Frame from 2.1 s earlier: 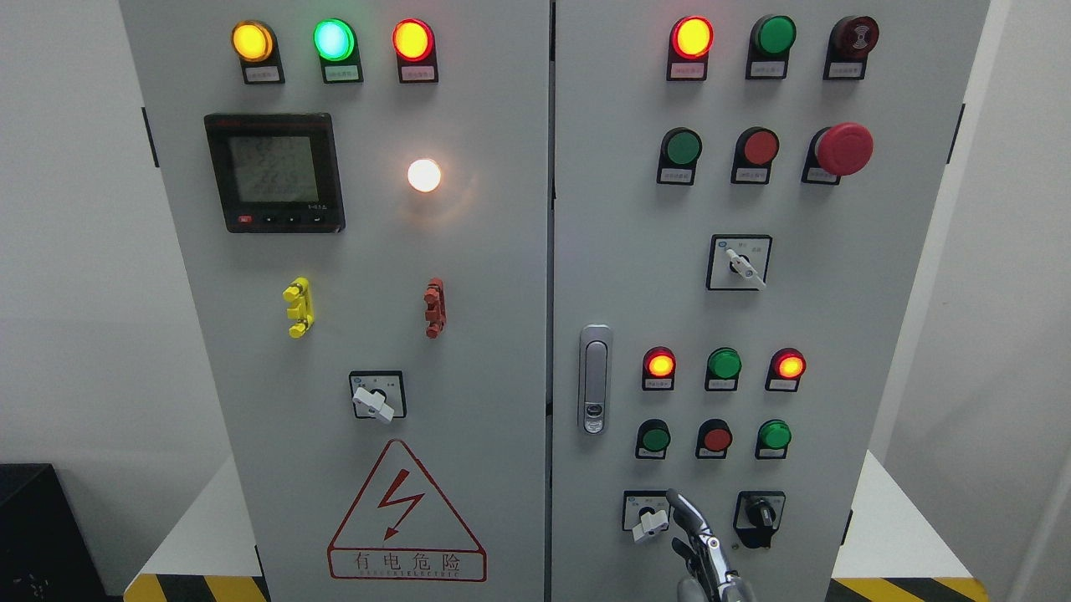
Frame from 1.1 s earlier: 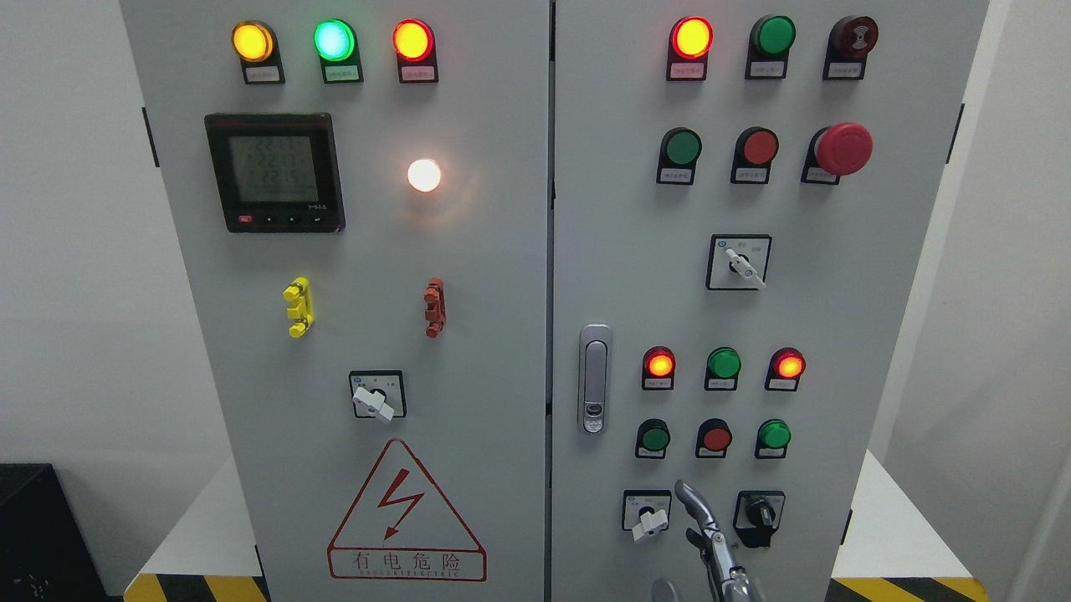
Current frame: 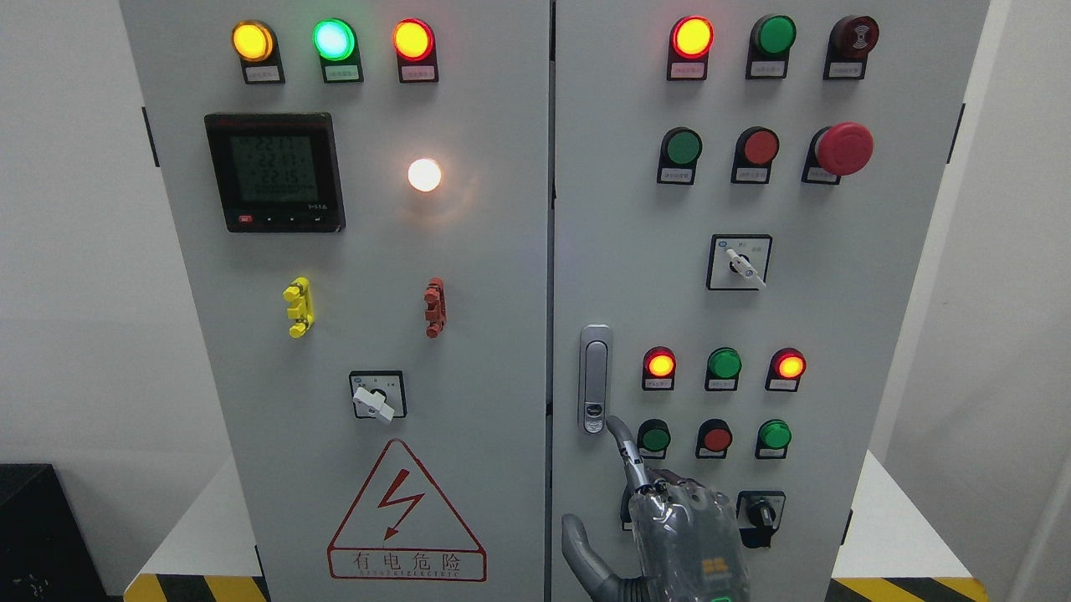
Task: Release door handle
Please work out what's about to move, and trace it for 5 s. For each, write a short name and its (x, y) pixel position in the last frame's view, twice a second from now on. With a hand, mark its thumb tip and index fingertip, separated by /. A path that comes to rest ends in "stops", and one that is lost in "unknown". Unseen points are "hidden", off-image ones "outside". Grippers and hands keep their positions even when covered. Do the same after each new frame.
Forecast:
five-fingered robot hand: (569, 520)/(609, 420) (565, 512)/(603, 416) (562, 505)/(597, 411) (561, 502)/(593, 409) (561, 504)/(593, 409) (561, 510)/(594, 414) (562, 515)/(596, 419) (562, 519)/(598, 422) (562, 512)/(599, 418) (563, 503)/(603, 417) (566, 488)/(615, 422)

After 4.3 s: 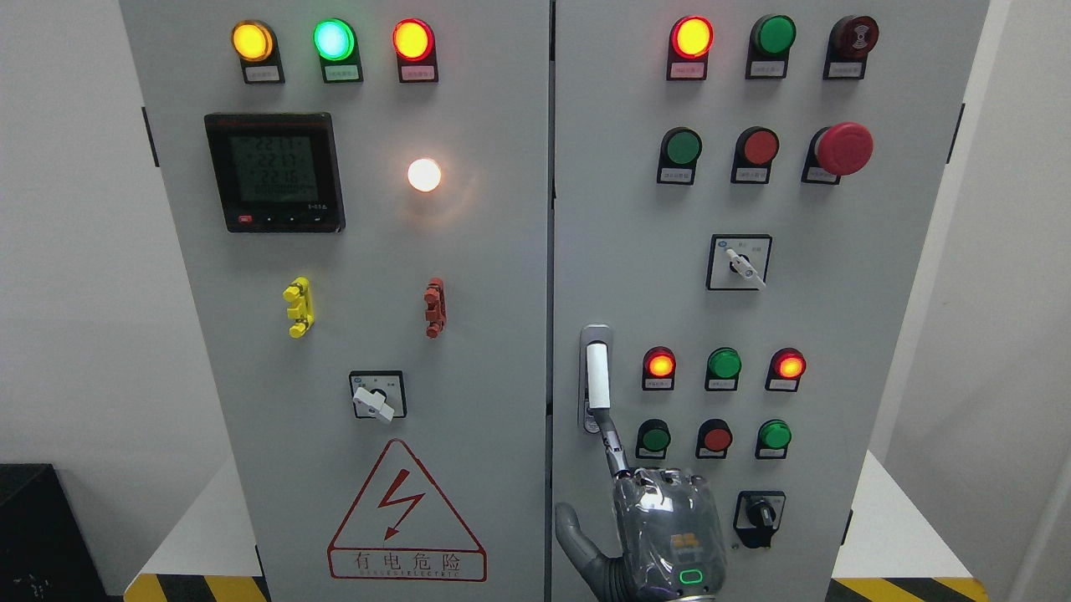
five-fingered robot hand: (562, 508)/(599, 415) (565, 494)/(611, 420) (568, 479)/(623, 426) (575, 442)/(635, 401) (580, 416)/(640, 376) (579, 406)/(640, 366) (583, 403)/(643, 365) (590, 402)/(650, 366) (598, 401)/(657, 367) (606, 399)/(664, 368) (617, 398)/(671, 366)

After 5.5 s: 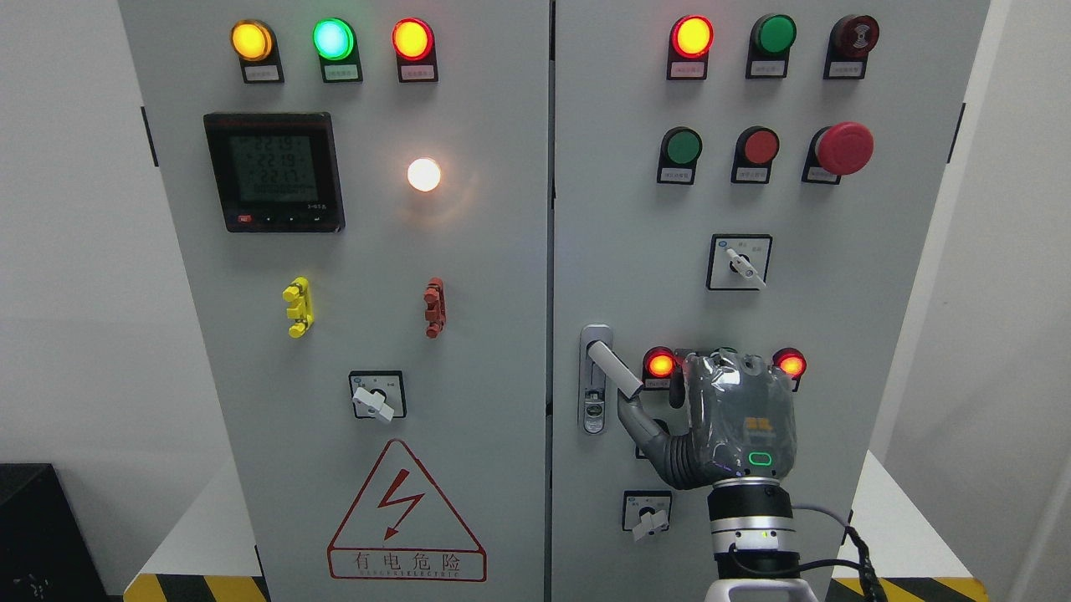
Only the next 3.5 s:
five-fingered robot hand: (626, 393)/(678, 361) (631, 388)/(684, 358) (636, 383)/(689, 353) (639, 380)/(693, 351) (649, 420)/(696, 397) (681, 457)/(727, 410) (718, 475)/(770, 394) (734, 465)/(803, 372)

